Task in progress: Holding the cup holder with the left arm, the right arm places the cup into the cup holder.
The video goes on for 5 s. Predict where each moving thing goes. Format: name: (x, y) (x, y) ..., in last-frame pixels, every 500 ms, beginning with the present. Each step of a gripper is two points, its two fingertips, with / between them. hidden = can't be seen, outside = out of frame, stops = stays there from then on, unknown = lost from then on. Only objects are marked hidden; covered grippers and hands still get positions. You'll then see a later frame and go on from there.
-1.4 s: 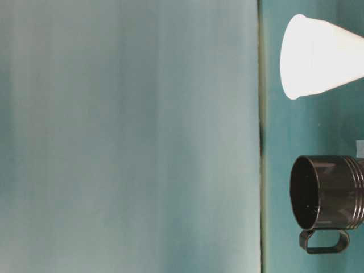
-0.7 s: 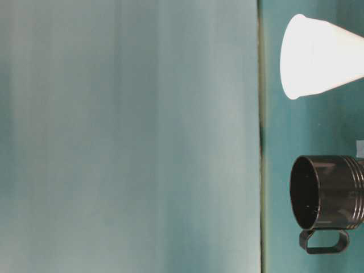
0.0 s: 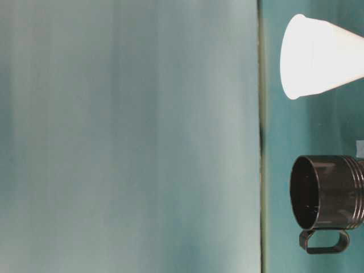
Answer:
robot's left gripper: outside outside (201, 269)/(201, 270) (229, 250)/(229, 250) (255, 249)/(255, 250) (261, 251)/(262, 251) (265, 241)/(294, 263) (298, 235)/(335, 257) (307, 226)/(346, 244) (307, 224)/(344, 241) (322, 232)/(332, 236)
robot's right gripper: outside outside (203, 18)/(203, 18) (234, 47)/(234, 47) (265, 58)/(265, 58) (264, 63)/(262, 63) (273, 66)/(255, 61) (296, 63)/(275, 56) (319, 60)/(293, 54) (320, 60)/(295, 54) (319, 56)/(310, 53)

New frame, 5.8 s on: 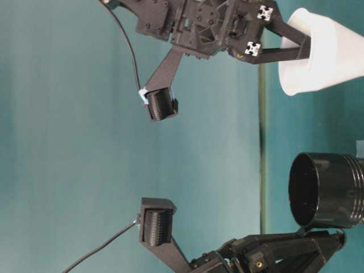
white paper cup: (321, 53) (298, 53) (275, 52) (238, 54) (191, 64) (168, 81) (185, 93) (207, 96) (208, 96) (208, 95) (231, 99)
black cup holder with handle: (332, 195) (325, 182) (317, 169) (295, 150) (275, 131) (261, 118) (251, 111) (246, 107) (244, 105) (244, 104) (267, 109)
robot's left gripper: (319, 229)/(327, 233) (301, 216)/(308, 220) (281, 198)/(288, 200) (259, 183)/(265, 184) (236, 165)/(241, 166) (228, 156)/(233, 156) (219, 150)/(224, 150) (214, 147)/(219, 146) (211, 145)/(215, 145) (210, 145)/(214, 145) (237, 147)/(243, 147)
robot's right gripper: (312, 56)/(310, 55) (299, 56)/(298, 55) (267, 58)/(266, 57) (233, 57)/(233, 57) (186, 66)/(187, 66) (161, 83)/(162, 83) (191, 94)/(191, 93) (206, 97)/(207, 96) (208, 97)/(208, 96) (208, 99)/(209, 94) (206, 108)/(210, 88)

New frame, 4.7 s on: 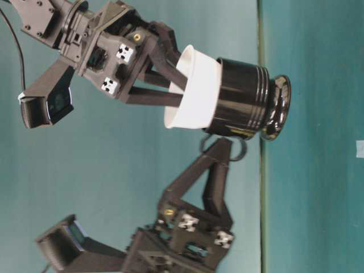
white paper cup: (208, 94) (249, 102) (290, 111) (300, 118) (302, 126) (303, 127) (305, 128) (307, 128) stops
black cup holder with handle: (245, 103) (285, 114) (327, 124) (338, 128) (341, 130) (343, 131) (346, 131) (349, 131) stops
robot's left gripper: (218, 145)/(222, 145) (247, 149)/(253, 149) (283, 165)/(289, 165) (303, 168)/(309, 168) (320, 174)/(328, 175) (303, 171)/(322, 171) (297, 170)/(322, 171) (313, 177)/(342, 181) (308, 178)/(334, 181) (306, 180)/(335, 185) (292, 185)/(319, 192)
robot's right gripper: (206, 106)/(210, 90) (206, 108)/(210, 88) (196, 105)/(202, 85) (204, 99)/(210, 79) (210, 99)/(216, 78) (215, 96)/(220, 76) (217, 97)/(222, 76) (219, 96)/(223, 75) stops

